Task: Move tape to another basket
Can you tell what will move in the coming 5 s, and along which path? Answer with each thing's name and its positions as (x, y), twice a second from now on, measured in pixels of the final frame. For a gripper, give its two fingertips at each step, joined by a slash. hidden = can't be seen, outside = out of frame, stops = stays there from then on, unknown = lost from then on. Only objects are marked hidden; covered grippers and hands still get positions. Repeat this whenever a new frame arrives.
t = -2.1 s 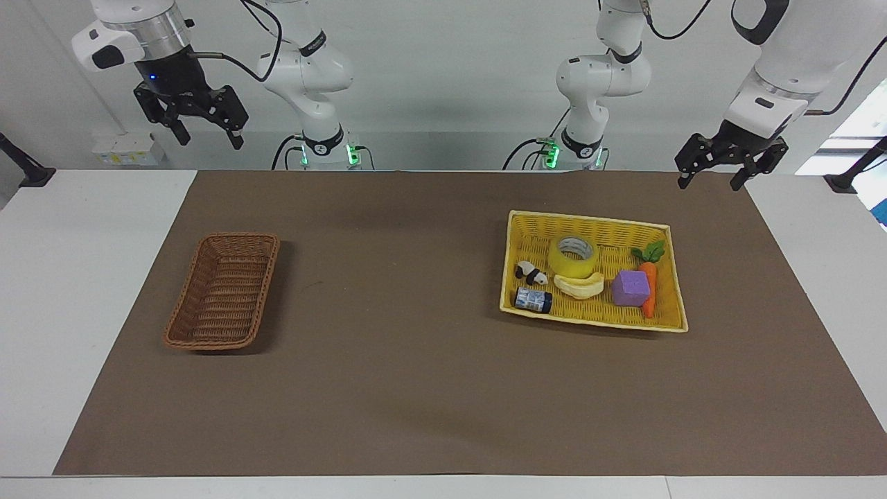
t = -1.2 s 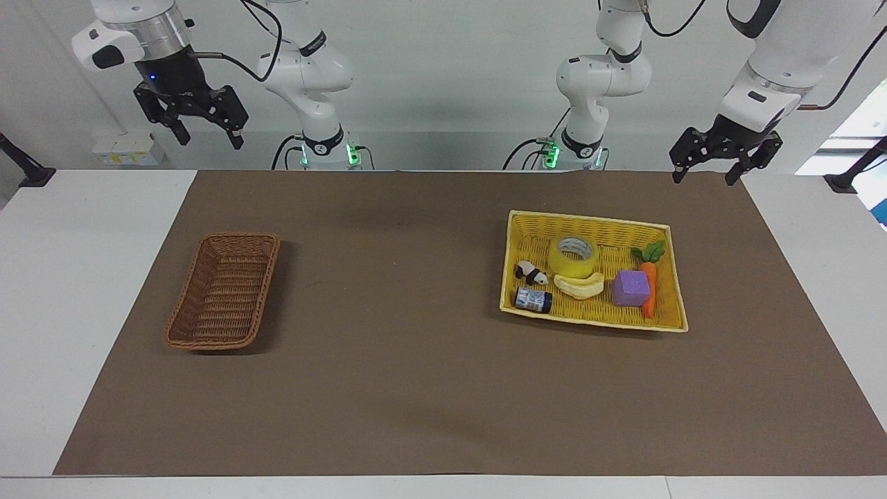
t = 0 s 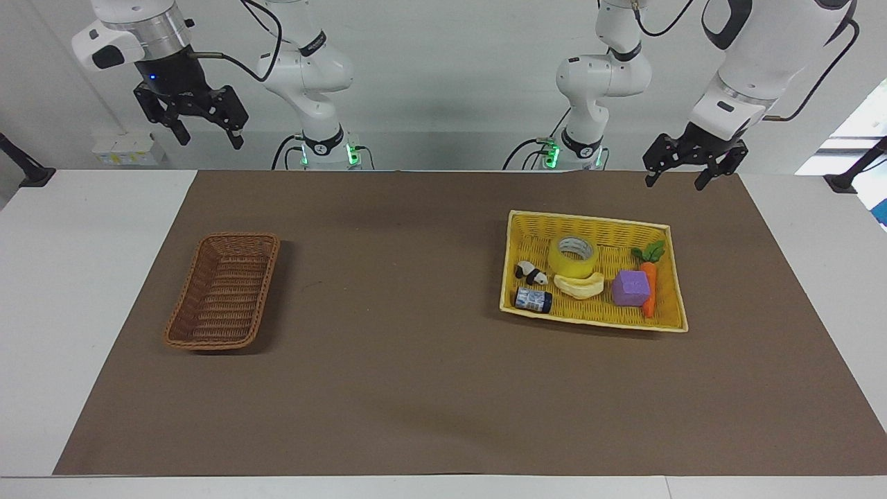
yellow tape roll: (572, 255) (572, 255) (572, 255) (572, 255) (578, 246) (586, 234) (612, 202) (541, 185) (474, 162) (422, 155) (391, 169)
robot's left gripper: (651, 184)/(697, 187) (627, 206)/(669, 213) (601, 222)/(640, 230) (577, 240)/(613, 247) (579, 255)/(589, 257) (599, 240)/(608, 241) (629, 203)/(639, 202) (561, 190)/(572, 189) (488, 165)/(498, 166) (437, 163)/(446, 167) (404, 179)/(413, 182)
robot's right gripper: (188, 141)/(238, 145) (188, 141)/(238, 145) (188, 141)/(238, 145) (188, 141)/(238, 145) (188, 141)/(238, 145) (188, 141)/(238, 145) (188, 141)/(238, 145) (193, 140)/(243, 142) (265, 178)/(313, 171) (329, 174)/(369, 157) (348, 166)/(383, 146)

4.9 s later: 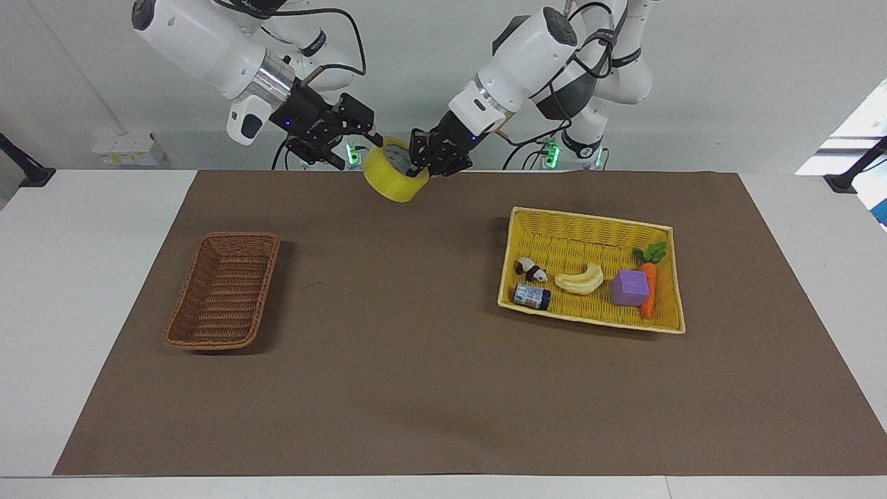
yellow tape roll: (395, 171) (374, 162) (370, 164) (359, 162) (286, 199) (228, 246) (220, 253) (223, 262) (236, 268) stops
robot's left gripper: (408, 178)/(417, 182) (388, 171)/(397, 175) (378, 159)/(399, 171) (432, 171)/(468, 185) (539, 208)/(578, 213) (653, 200)/(701, 202) (684, 177)/(734, 176) (686, 180)/(735, 179) (686, 180)/(735, 179) (683, 180)/(732, 179) (690, 181)/(739, 179)
robot's right gripper: (346, 165)/(381, 144) (357, 166)/(382, 151) (367, 163)/(375, 159) (363, 165)/(364, 165) (287, 203)/(287, 203) (232, 249)/(232, 249) (225, 256)/(225, 256) (227, 266)/(227, 266) (239, 270)/(239, 270) (232, 272)/(246, 269) (208, 275)/(237, 269)

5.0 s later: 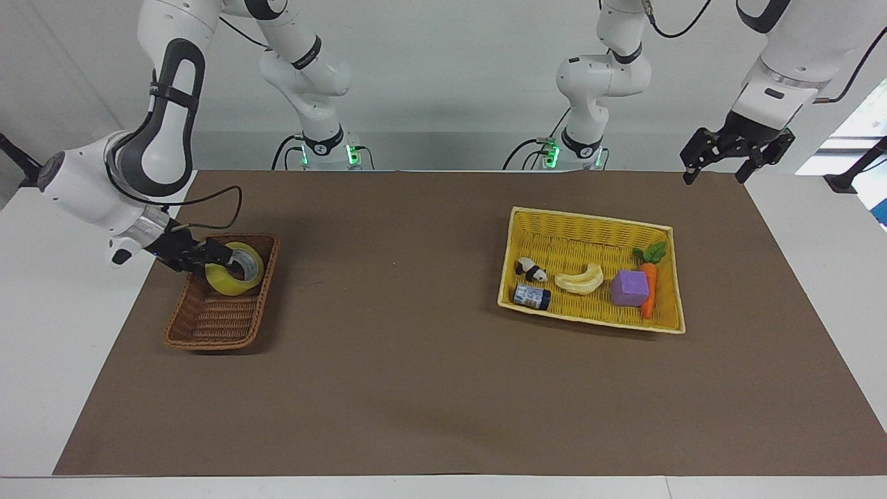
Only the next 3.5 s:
robot's right gripper: (209, 275)/(238, 269) (188, 275)/(223, 268) (182, 264)/(226, 258) (239, 234)/(282, 236) (240, 192)/(285, 198) (197, 139)/(243, 146) stops

